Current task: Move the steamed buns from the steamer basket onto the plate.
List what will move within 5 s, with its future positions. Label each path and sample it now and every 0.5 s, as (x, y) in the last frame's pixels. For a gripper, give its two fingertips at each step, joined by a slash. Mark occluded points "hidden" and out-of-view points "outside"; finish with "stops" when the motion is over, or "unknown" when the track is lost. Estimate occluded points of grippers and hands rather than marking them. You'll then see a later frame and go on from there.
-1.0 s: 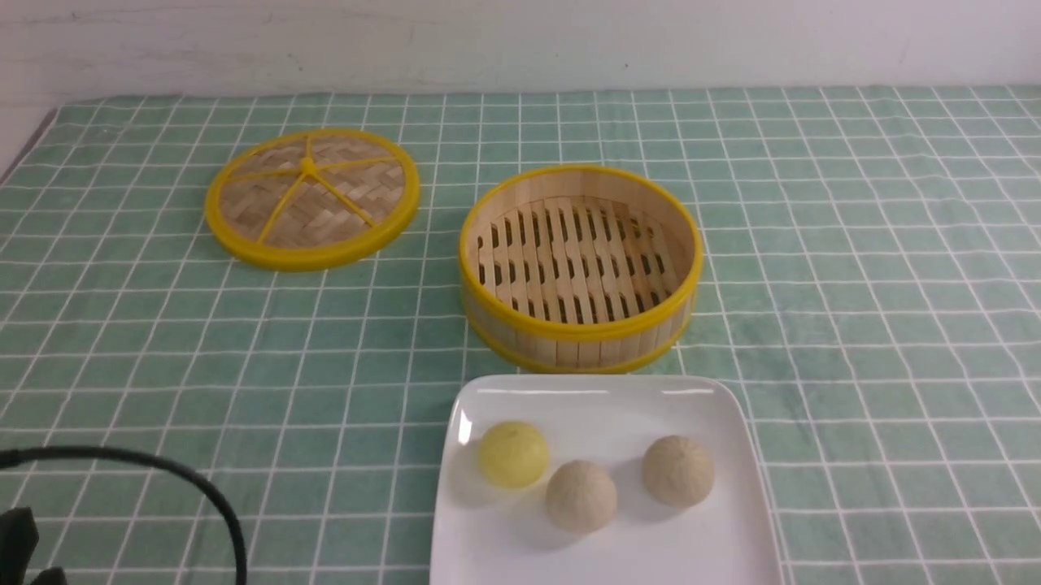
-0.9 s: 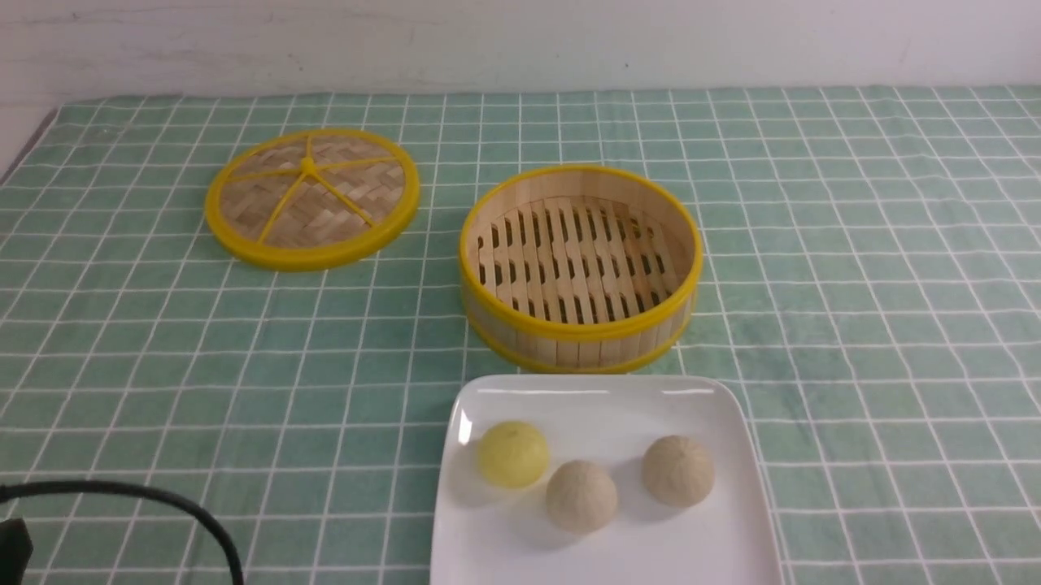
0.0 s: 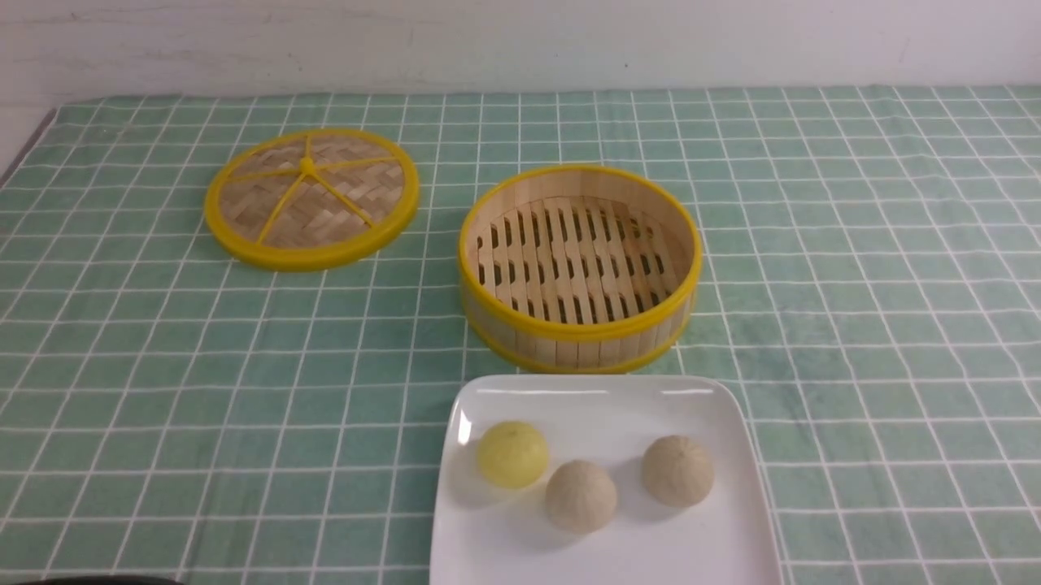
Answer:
robot's left gripper: outside outside/(18, 562) outside stops

